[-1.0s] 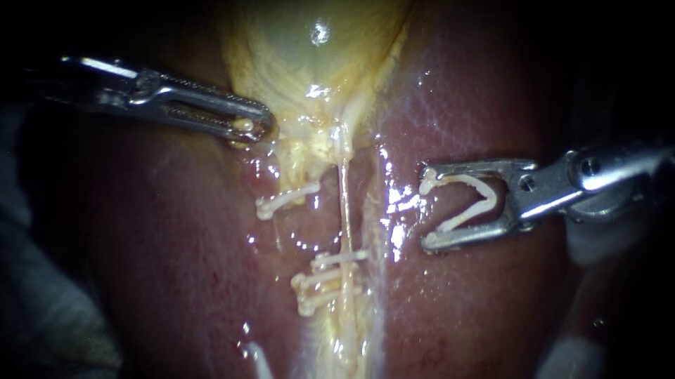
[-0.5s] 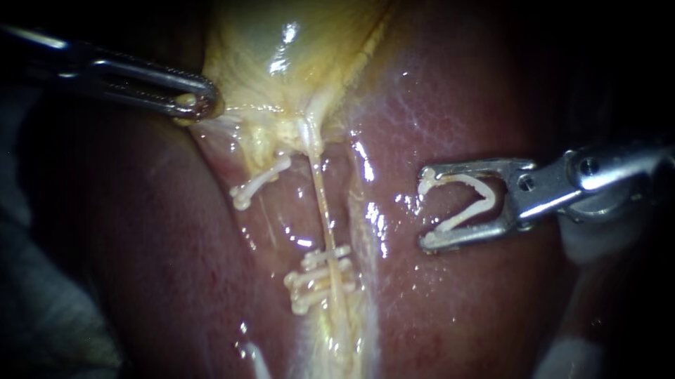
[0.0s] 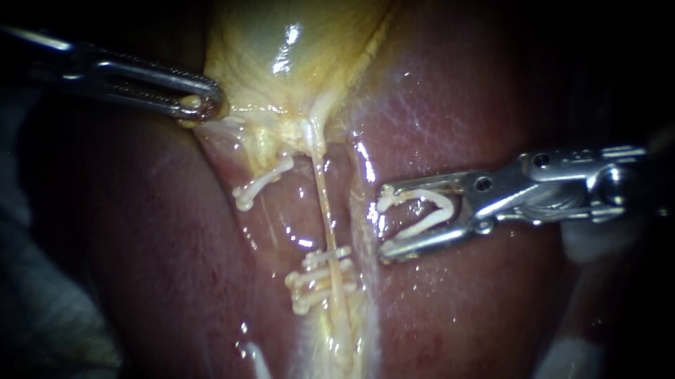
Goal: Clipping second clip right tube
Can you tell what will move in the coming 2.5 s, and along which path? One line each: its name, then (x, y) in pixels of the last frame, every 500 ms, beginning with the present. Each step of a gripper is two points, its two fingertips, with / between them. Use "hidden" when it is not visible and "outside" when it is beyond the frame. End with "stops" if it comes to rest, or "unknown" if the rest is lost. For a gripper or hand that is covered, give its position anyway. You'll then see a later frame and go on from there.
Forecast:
white surgical clip: (417, 217) (390, 214) (365, 214) (350, 226) (334, 238) (322, 247)
right gripper: (382, 192)/(380, 255) (358, 195)/(354, 244) (336, 201)/(330, 238) (316, 218)/(313, 251) (296, 234)/(295, 263) (281, 247)/(282, 273)

